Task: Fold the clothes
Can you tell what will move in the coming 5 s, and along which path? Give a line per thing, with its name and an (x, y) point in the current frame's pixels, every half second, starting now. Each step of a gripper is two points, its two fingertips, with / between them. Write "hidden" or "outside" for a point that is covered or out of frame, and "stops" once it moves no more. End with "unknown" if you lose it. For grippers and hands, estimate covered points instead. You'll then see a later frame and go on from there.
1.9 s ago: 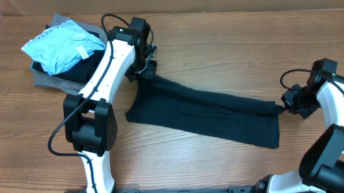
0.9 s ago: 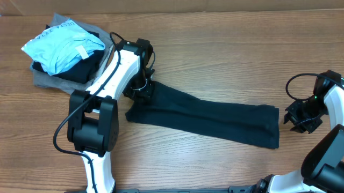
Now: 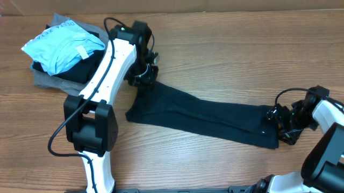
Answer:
black garment: (203, 116) (206, 113) (200, 110) (189, 109) (188, 110) (188, 110) (189, 111) (176, 107) (174, 107) (181, 110) (182, 111)
robot's left gripper: (145, 86)/(153, 88) (143, 84)/(151, 85) (133, 83)/(140, 84) (132, 84)/(140, 85) (129, 83)/(144, 85) (140, 97)/(156, 99) (150, 106)/(155, 107) (142, 103)/(142, 103) (162, 84)/(162, 84) (188, 102)/(189, 103) (174, 99)/(181, 102)
robot's right gripper: (262, 120)/(276, 136) (269, 126)/(270, 126) (263, 110)/(263, 110) (211, 110)/(214, 111) (209, 107)/(222, 111) (228, 107)/(241, 114) (228, 107)/(241, 114) (228, 108)/(241, 114) (228, 108)/(242, 114) (231, 108)/(246, 116) (237, 107)/(252, 114)

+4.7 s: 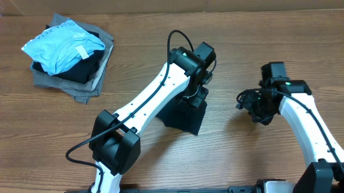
black garment: (182, 111) (182, 110) (181, 109) (182, 110) (187, 114) (189, 117) (189, 120) (129, 34) (88, 39) (64, 42) (64, 42)
robot's left gripper: (186, 102)/(196, 106) (163, 92)/(169, 94) (155, 90)/(171, 93) (160, 99)/(176, 101) (182, 110)/(186, 111) (183, 110)/(190, 111) (183, 112)/(183, 112) (117, 29)/(118, 29) (44, 49)/(58, 36) (6, 71)/(21, 51) (80, 59)/(119, 73)
robot's right gripper: (238, 108)/(253, 117) (225, 102)/(239, 106) (203, 104)/(203, 104) (201, 115)/(201, 115) (201, 115)/(201, 115) (203, 119)/(203, 119) (212, 125)/(212, 125) (220, 113)/(222, 114) (221, 115)/(223, 117) (221, 108)/(224, 110) (242, 80)/(262, 78)

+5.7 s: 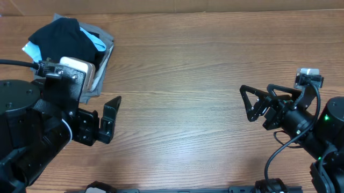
robot's right gripper: (242, 89)/(268, 87) (234, 97)/(256, 91) (234, 96)/(257, 91) (249, 93)/(275, 85) (248, 110)/(273, 108) (249, 113)/(273, 113) (243, 109)/(266, 109) stops

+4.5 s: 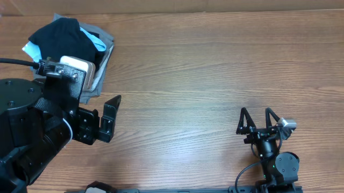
robot's left gripper: (74, 83)/(118, 97) (74, 82)/(119, 96) (79, 79)/(122, 92) (53, 86)/(99, 91) (48, 68)/(96, 78) (75, 94)/(114, 106) (80, 106)/(116, 110) (85, 108)/(117, 110) (87, 114)/(116, 113) (84, 116)/(113, 112) (84, 116)/(113, 112)

